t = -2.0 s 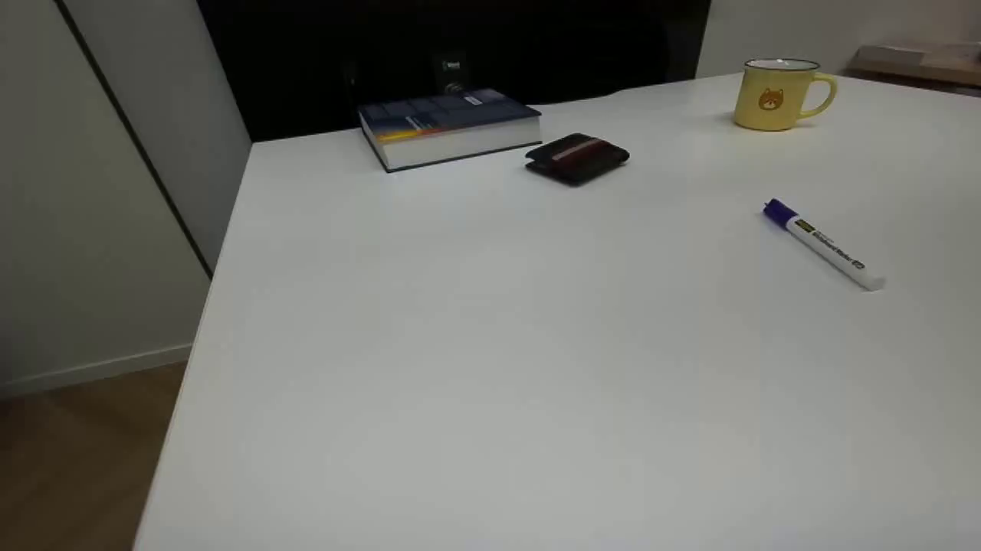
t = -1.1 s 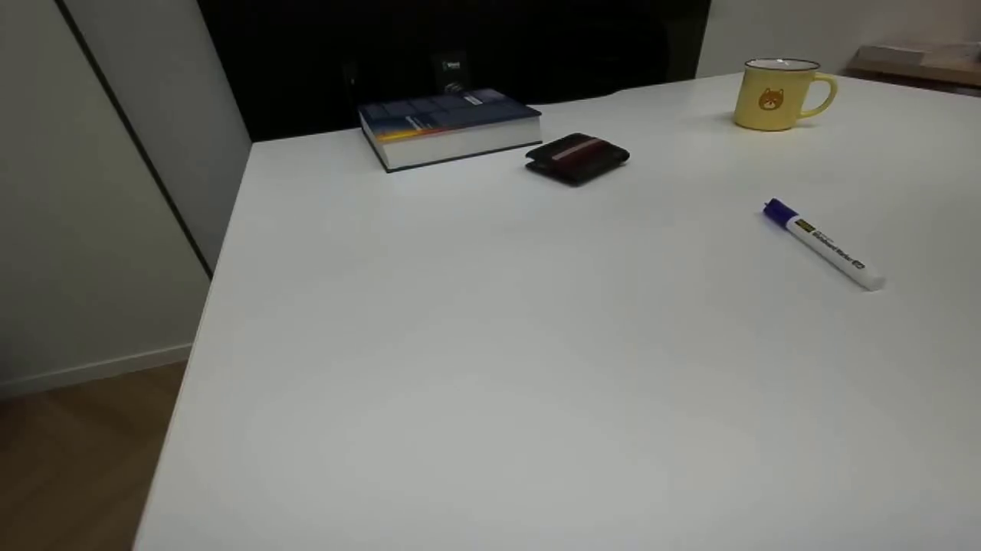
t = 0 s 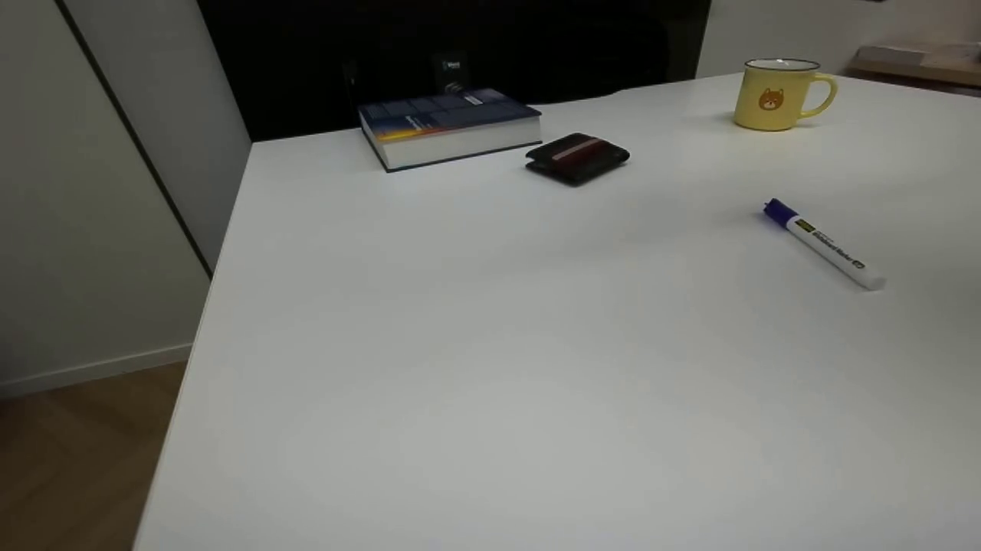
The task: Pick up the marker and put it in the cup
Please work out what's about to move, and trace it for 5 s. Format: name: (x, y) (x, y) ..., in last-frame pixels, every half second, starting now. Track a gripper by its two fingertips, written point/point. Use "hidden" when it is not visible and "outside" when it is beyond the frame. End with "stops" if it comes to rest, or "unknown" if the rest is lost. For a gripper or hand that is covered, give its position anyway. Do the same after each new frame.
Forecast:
white marker with purple cap: (823, 245) (823, 245) (823, 245) (823, 245) (823, 245) (823, 245) (823, 245) (823, 245) (823, 245) (827, 241) (825, 173)
black robot gripper: outside (854, 117)/(970, 75) (850, 179)/(969, 139) (835, 174)/(949, 139) (792, 156)/(897, 135) (750, 159)/(849, 150) (738, 190)/(836, 183) (734, 213)/(820, 211) (749, 218)/(798, 216) (771, 214)/(795, 211) (771, 153)/(794, 150)

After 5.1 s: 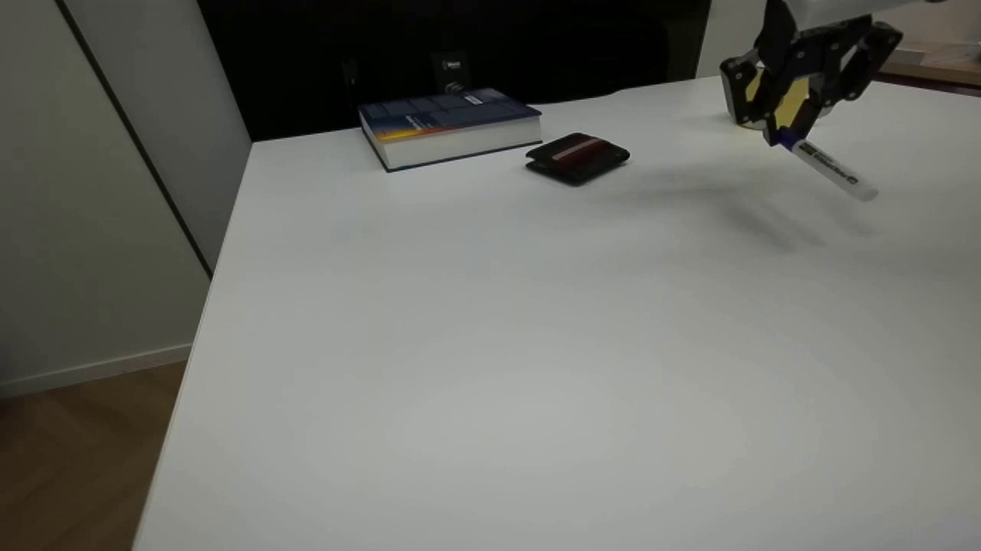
white marker with purple cap: (825, 164) (835, 56) (854, 3) hidden hidden hidden hidden (801, 2) (792, 12) (781, 39) (778, 54)
black robot gripper: (771, 144)/(794, 141) (769, 77)/(789, 73) outside outside outside outside outside outside outside outside (766, 8)/(795, 11)

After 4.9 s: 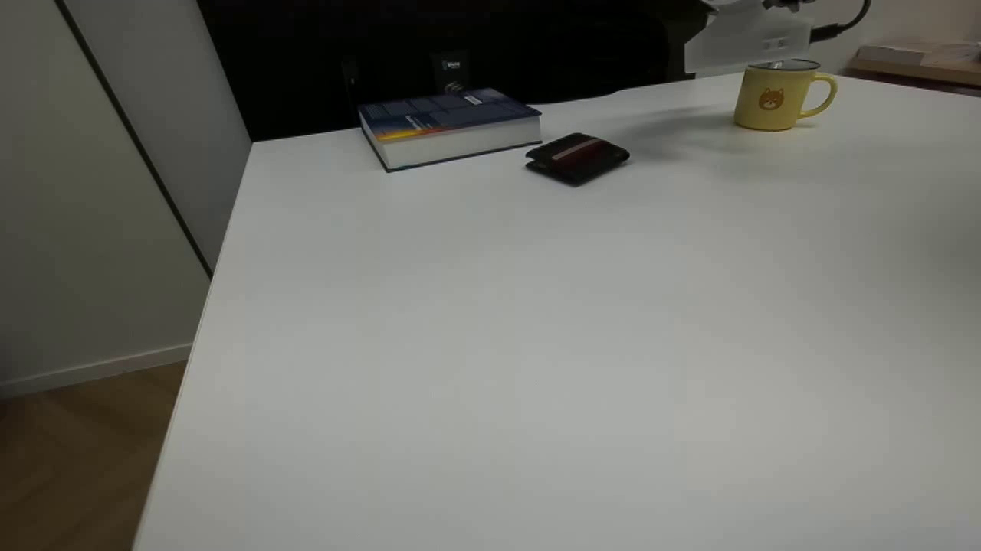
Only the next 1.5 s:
white marker with purple cap: (777, 49) (780, 81) stops

